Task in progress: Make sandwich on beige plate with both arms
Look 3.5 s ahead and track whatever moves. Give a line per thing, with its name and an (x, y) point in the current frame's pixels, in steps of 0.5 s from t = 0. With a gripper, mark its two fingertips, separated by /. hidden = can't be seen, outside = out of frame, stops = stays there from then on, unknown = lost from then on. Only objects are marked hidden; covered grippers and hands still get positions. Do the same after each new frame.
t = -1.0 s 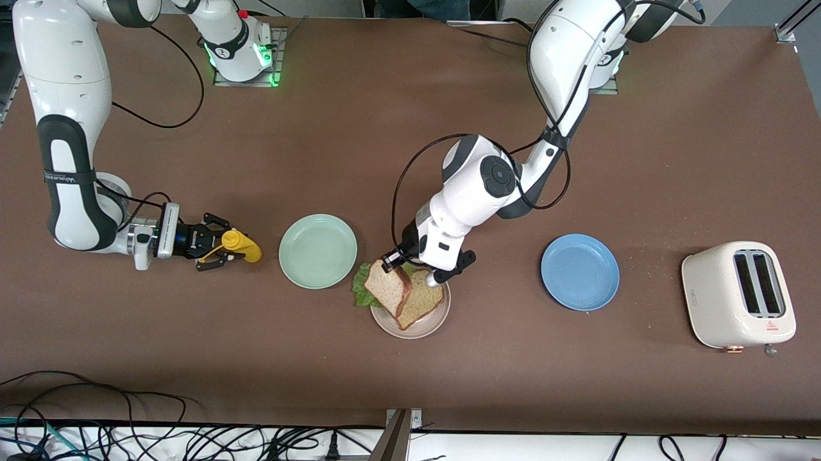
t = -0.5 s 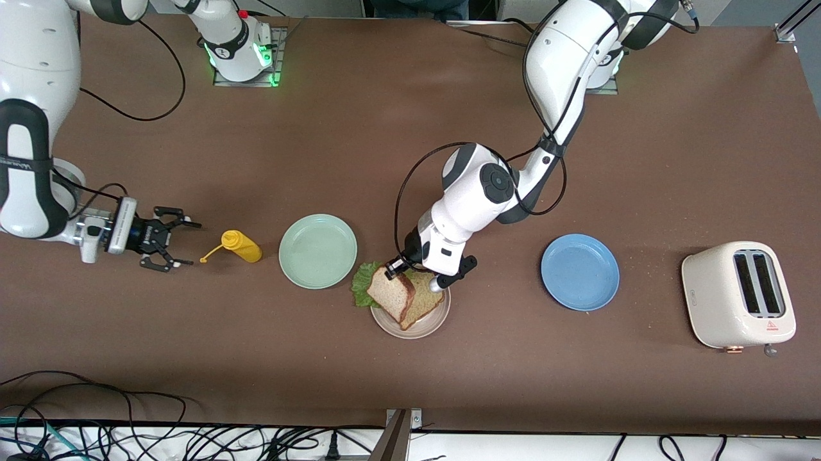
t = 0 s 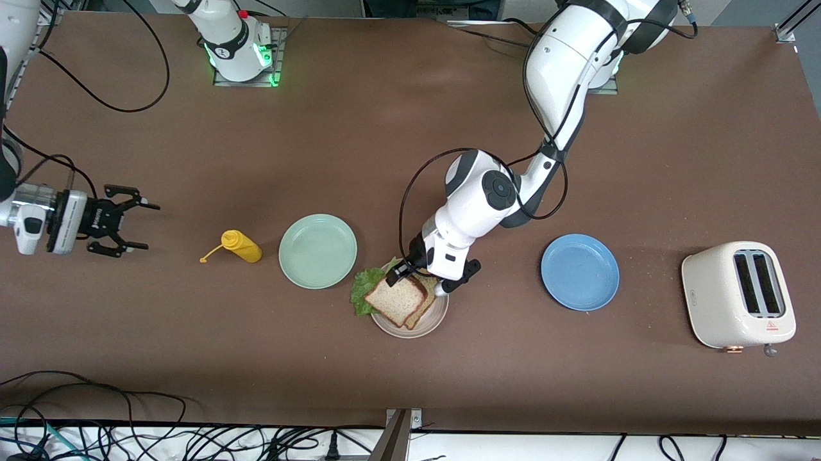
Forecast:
robot's left gripper: (388, 282)/(399, 274) (388, 287)/(410, 271) (390, 269)/(416, 252) (424, 270)/(452, 251) (515, 270)/(551, 252) (634, 254)/(682, 245) (676, 255)/(725, 245) (677, 253)/(727, 247)
robot's right gripper: (149, 245)/(160, 209) (112, 216)/(135, 187) (90, 181)/(134, 169) (45, 160)/(97, 157) (60, 164)/(108, 166) stops

